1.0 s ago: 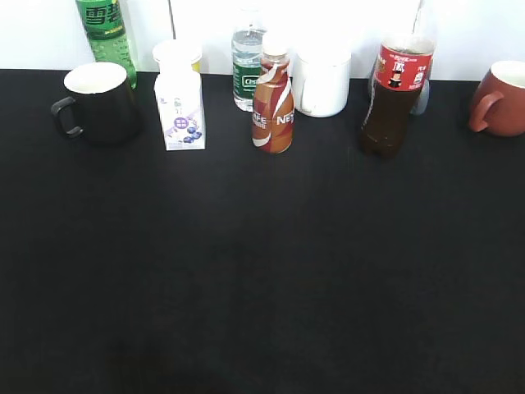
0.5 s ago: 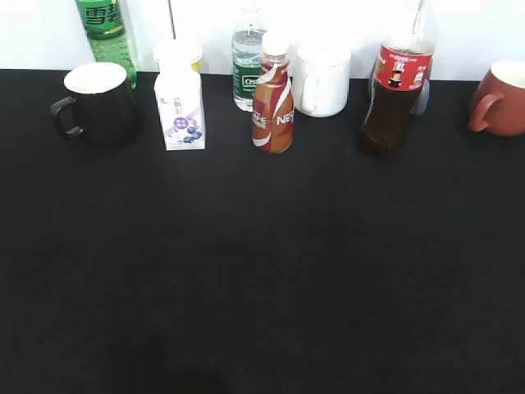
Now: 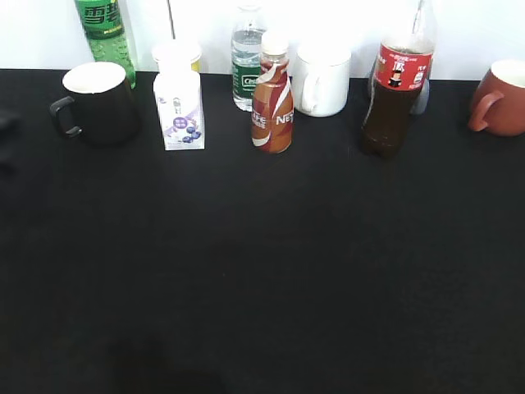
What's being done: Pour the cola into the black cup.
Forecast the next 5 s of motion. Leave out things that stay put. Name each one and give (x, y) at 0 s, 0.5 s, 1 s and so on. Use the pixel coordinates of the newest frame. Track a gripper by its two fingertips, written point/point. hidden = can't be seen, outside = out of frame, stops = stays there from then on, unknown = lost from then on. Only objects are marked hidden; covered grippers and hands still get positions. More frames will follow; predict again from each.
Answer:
black mug with white interior: (99, 103) (86, 97) (73, 91) (60, 125) (60, 136) (61, 136) (86, 157) (126, 190) (163, 220) (166, 225) (168, 229)
cola bottle with red label: (398, 80) (398, 80) (398, 80) (398, 80) (398, 80) (398, 80) (366, 90) (315, 105) (269, 118) (269, 121) (269, 123)
robot's left gripper: outside/(6, 122) (38, 115)/(68, 115) (59, 98)/(64, 98) (5, 107)/(10, 107) (15, 110)/(20, 111) (15, 110)/(20, 111) (27, 114)/(31, 114) (127, 153)/(131, 155) (135, 163)/(138, 166) (139, 164)/(143, 167) (143, 166)/(146, 169)
robot's right gripper: outside outside outside outside (487, 116)/outside (369, 99)/(418, 99) (376, 86)/(404, 83) (279, 131)/(298, 99) (304, 107)/(312, 73) (306, 100)/(310, 67) (307, 95)/(310, 62)

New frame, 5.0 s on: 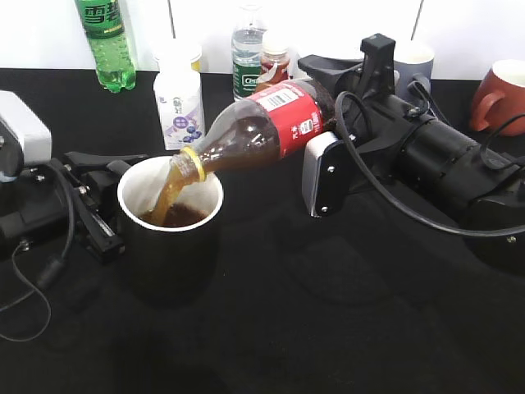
black mug with white interior: (168, 229) (168, 229) (141, 161) (117, 116) (107, 97) stops
cola bottle with red label: (269, 124) (267, 114) (319, 78) (391, 87) (428, 83) (411, 72) (393, 69) stops
robot's left gripper: (143, 166)/(146, 169) (143, 167)/(146, 170) (98, 122)/(102, 123) (31, 88)/(35, 88) (65, 93)/(80, 93) (35, 117)/(57, 118) (28, 90)/(51, 91) (15, 213)/(44, 218) outside stops
robot's right gripper: (307, 95)/(310, 62) (306, 93)/(312, 60) (290, 104)/(316, 86) (368, 115)/(399, 111) (381, 113)/(413, 111) (388, 89)/(415, 88) (362, 93)/(404, 91) (405, 179)/(454, 174) outside outside outside

